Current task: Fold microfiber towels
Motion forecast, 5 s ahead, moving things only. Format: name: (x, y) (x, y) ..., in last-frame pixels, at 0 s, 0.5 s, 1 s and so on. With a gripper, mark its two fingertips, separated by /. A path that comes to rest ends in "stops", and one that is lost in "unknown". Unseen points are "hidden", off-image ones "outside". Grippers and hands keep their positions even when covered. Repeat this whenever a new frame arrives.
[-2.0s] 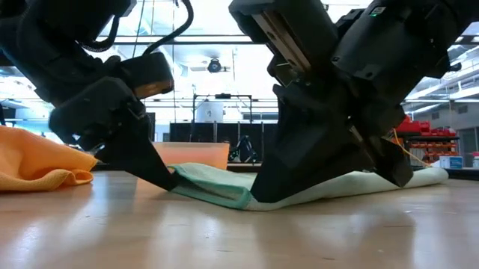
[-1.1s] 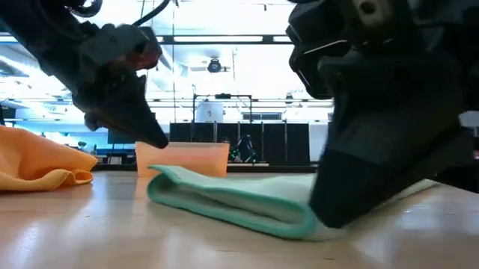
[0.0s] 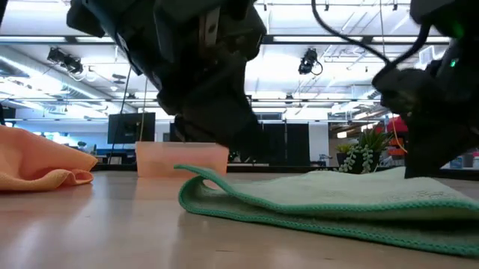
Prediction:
green microfiber towel: (352, 207) (356, 200) (352, 197) (352, 197) (353, 198) (355, 199) (356, 191) stops
robot's left gripper: (271, 157)/(271, 157) (240, 180)/(240, 179) (244, 123)/(245, 122) (232, 172)/(232, 171) (219, 203)/(219, 203) (211, 205)/(211, 204) (279, 136)/(279, 135) (307, 180)/(307, 180) (302, 209)/(303, 209) (284, 208)/(285, 207) (297, 188)/(298, 188)
robot's right gripper: (412, 181)/(412, 181) (350, 181)/(350, 181) (331, 117)/(332, 117) (382, 148)/(382, 148) (393, 173)/(393, 173) (400, 218)/(400, 218) (394, 190)/(394, 190) (400, 192)/(400, 192) stops

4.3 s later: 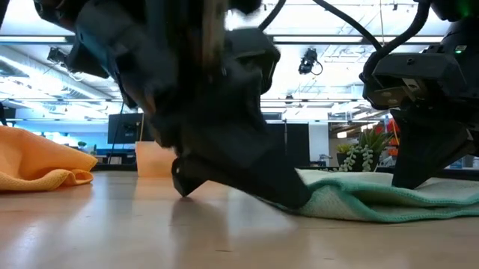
robot's left gripper: (285, 237)/(285, 237) (293, 177)/(293, 176) (306, 194)/(307, 193) (358, 201)/(358, 200) (307, 218)/(309, 216) (322, 83)/(323, 82) (328, 145)/(317, 149) (324, 186)/(314, 196) (323, 186)/(318, 191) (327, 153)/(326, 153) (330, 127)/(330, 127)
robot's right gripper: (402, 193)/(402, 193) (402, 193)/(403, 193) (403, 193)/(404, 193) (405, 193)/(405, 193) (406, 194)/(406, 194) (404, 193)/(405, 193) (399, 151)/(400, 152) (421, 68)/(421, 69) (425, 68)/(425, 68) stops

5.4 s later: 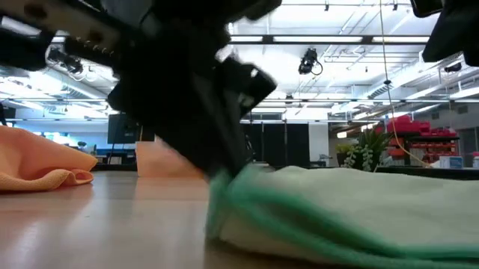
green microfiber towel: (352, 215) (341, 220) (324, 221) (316, 221) (318, 221) (320, 221) (323, 220) (321, 221) stops
robot's left gripper: (249, 183)/(247, 183) (221, 204)/(218, 204) (196, 213)/(194, 212) (161, 176)/(133, 166) (204, 130)/(179, 112) (185, 218)/(180, 215) (122, 141)/(120, 139) (227, 85)/(227, 84) outside (220, 172)/outside outside
robot's right gripper: (429, 62)/(429, 62) outside outside outside outside (374, 151)/(374, 151) (357, 199)/(357, 199) outside outside outside outside

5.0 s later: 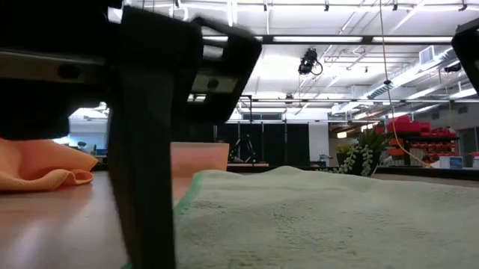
green microfiber towel: (318, 221) (318, 221) (326, 218) (335, 214) (320, 201) (296, 184) (272, 167) (272, 172) (272, 173) (273, 173) (278, 176)
robot's left gripper: outside outside outside outside (239, 57)/(239, 56) (223, 56)/(223, 56) (218, 138)/(218, 138) (211, 156)/(215, 156) (219, 119)/(227, 115) (247, 147)/(247, 147) (241, 183)/(242, 183)
robot's right gripper: outside outside outside outside (350, 79)/(349, 80) (360, 83)/(360, 84) (302, 142)/(302, 142) (285, 155)/(289, 158) (295, 122)/(301, 129) (300, 169)/(300, 169) (321, 187)/(321, 187)

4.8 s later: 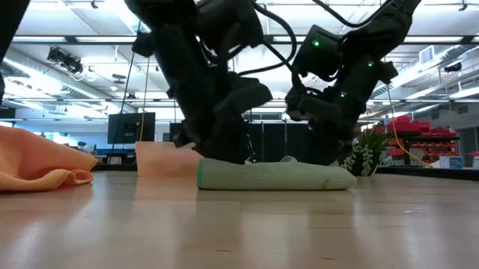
green microfiber towel: (275, 175) (285, 178) (287, 180) (307, 179) (311, 179) stops
robot's left gripper: (242, 182)/(243, 182) (244, 137)/(245, 136) (260, 145)/(261, 144) (258, 167)/(258, 167) (292, 138)/(292, 138) (304, 190)/(306, 189) (277, 177)/(279, 176) (237, 132)/(239, 131) (211, 178)/(211, 178) (197, 146)/(199, 144) (200, 139)/(213, 126)
robot's right gripper: (311, 188)/(311, 188) (342, 168)/(342, 168) (351, 158)/(351, 158) (396, 181)/(396, 181) (321, 144)/(321, 144) (316, 184)/(316, 184) (314, 163)/(314, 163) (309, 145)/(309, 146) (311, 179)/(311, 179) (307, 145)/(307, 145) (361, 106)/(369, 116)

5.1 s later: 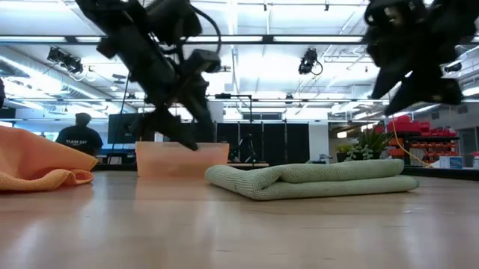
green microfiber towel: (311, 180) (311, 180) (311, 180) (310, 180) (305, 181) (289, 158) (257, 102) (199, 125) (186, 139) (185, 146) (185, 150)
robot's left gripper: (198, 150)/(215, 135) (196, 180)/(221, 161) (201, 184)/(227, 167) (209, 186)/(234, 168) (212, 185)/(226, 174) (232, 158)/(233, 157) (221, 72)/(222, 71) (170, 106)/(171, 106) (156, 128)/(157, 127) (158, 141)/(159, 141) (154, 145)/(155, 145)
robot's right gripper: (372, 101)/(384, 116) (402, 130)/(439, 162) (392, 151)/(429, 187) (374, 158)/(408, 193) (371, 177)/(387, 192) (355, 155)/(356, 156) (286, 77)/(286, 78) (217, 101)/(218, 101) (212, 128)/(213, 129) (216, 137)/(218, 138) (214, 129)/(220, 134)

